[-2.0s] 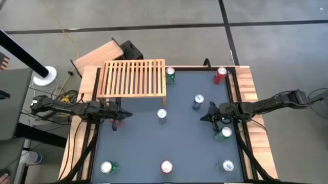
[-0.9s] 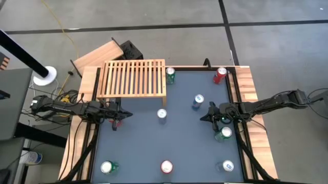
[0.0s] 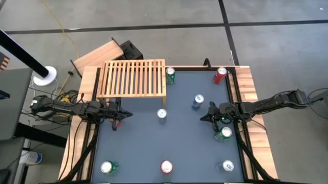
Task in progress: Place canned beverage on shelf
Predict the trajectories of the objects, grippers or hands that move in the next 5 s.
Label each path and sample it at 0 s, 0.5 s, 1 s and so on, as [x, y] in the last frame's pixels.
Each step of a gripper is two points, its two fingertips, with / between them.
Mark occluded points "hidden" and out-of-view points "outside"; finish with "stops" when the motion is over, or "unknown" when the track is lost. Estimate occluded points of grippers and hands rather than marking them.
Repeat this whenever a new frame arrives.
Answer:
robot's left gripper: [133, 115]/[133, 115] [133, 115]/[133, 115] [132, 107]/[132, 107] [128, 120]/[128, 120] [126, 99]/[126, 99] [122, 83]/[122, 83] [121, 80]/[123, 85] [120, 80]/[124, 87] [123, 83]/[126, 90] stops
robot's right gripper: [200, 120]/[200, 120] [200, 120]/[200, 120] [199, 117]/[199, 117] [195, 110]/[195, 110] [193, 97]/[193, 97] [183, 86]/[184, 83] [186, 89]/[187, 83] [193, 100]/[195, 90] [196, 106]/[197, 96] [196, 103]/[198, 93] [196, 105]/[198, 96]

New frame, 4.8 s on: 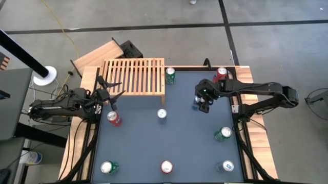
slim blue and silver can: [198, 102] [198, 102] [198, 102] [198, 102] hidden hidden [190, 97] [181, 85] [170, 69] [164, 63] [161, 70]
robot's right gripper: [196, 104]/[198, 95] [194, 104]/[197, 95] [194, 101]/[200, 94] [193, 103]/[200, 96] [193, 102]/[201, 97] [193, 103]/[199, 99] [191, 103]/[195, 99] [180, 86]/[182, 79] [169, 70]/[168, 63] [163, 64]/[161, 58] [162, 68]/[160, 62]

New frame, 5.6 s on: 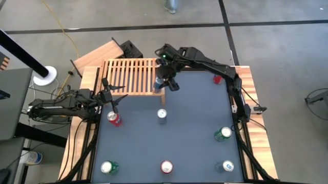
slim blue and silver can: [158, 84] [159, 83] [160, 82] [173, 86] [186, 91] [193, 93] [193, 93] [193, 93] [193, 93] [190, 93] [180, 95]
robot's right gripper: [159, 88]/[156, 81] [161, 84]/[158, 77] [161, 85]/[158, 76] [164, 86]/[162, 79] [174, 84]/[174, 84] [184, 91]/[184, 91] [187, 94]/[187, 92] [189, 97]/[189, 88] [191, 99]/[191, 90] [190, 93]/[190, 88] [177, 100]/[177, 92]

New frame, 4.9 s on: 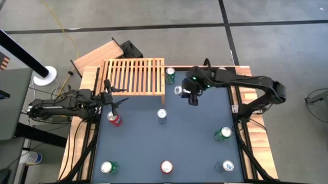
slim blue and silver can: [183, 91] [167, 111] [151, 130] [142, 135] stops
robot's left gripper: [127, 90]/[129, 97] [127, 91]/[129, 98] [128, 93]/[130, 100] [129, 98]/[129, 105] [130, 103]/[129, 111] [130, 105]/[128, 112] [130, 105]/[128, 112] [133, 107]/[132, 114] [140, 125]/[136, 132] [142, 131]/[138, 139] [144, 128]/[139, 140]
robot's right gripper: [181, 97]/[181, 90] [162, 123]/[159, 115] [149, 139]/[146, 131] [140, 140]/[139, 132] [140, 138]/[140, 130] [140, 140]/[141, 130] [141, 139]/[141, 128] [150, 132]/[149, 120] [173, 131]/[171, 119] [174, 126]/[176, 115] [183, 117]/[186, 107]

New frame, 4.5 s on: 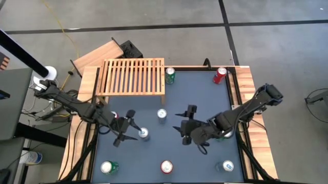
slim blue and silver can: [144, 134] [144, 134] [144, 134] [144, 134] [144, 134] [144, 134] [144, 134] [144, 125] [144, 116] [145, 106] [151, 77]
robot's left gripper: [142, 131]/[138, 139] [144, 128]/[139, 140] [144, 133]/[139, 145] [147, 127]/[145, 140] [149, 128]/[146, 140] [147, 127]/[145, 139] [148, 129]/[146, 140] [148, 129]/[146, 139] [149, 129]/[147, 138] [147, 98]/[147, 108] [157, 60]/[157, 69]
robot's right gripper: [174, 126]/[176, 115] [183, 117]/[186, 107] [189, 115]/[192, 106] [187, 115]/[190, 105] [187, 115]/[190, 105] stops

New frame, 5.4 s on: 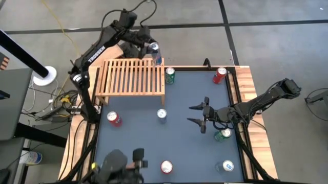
robot's left gripper: [158, 44]/[158, 51] [158, 46]/[157, 53] [158, 49]/[157, 55] [158, 48]/[157, 56] [158, 46]/[158, 55] [154, 37]/[154, 47] [140, 39]/[142, 48] [129, 55]/[130, 65] [133, 78]/[133, 89] [136, 86]/[138, 96] [131, 86]/[134, 96]
robot's right gripper: [187, 118]/[189, 108] [188, 119]/[189, 109] [187, 118]/[189, 108] [187, 117]/[189, 107] [187, 117]/[189, 107] [186, 112]/[188, 102] [188, 92]/[192, 83] [197, 83]/[204, 77] [213, 73]/[222, 70] [217, 71]/[226, 69] [217, 72]/[225, 70]

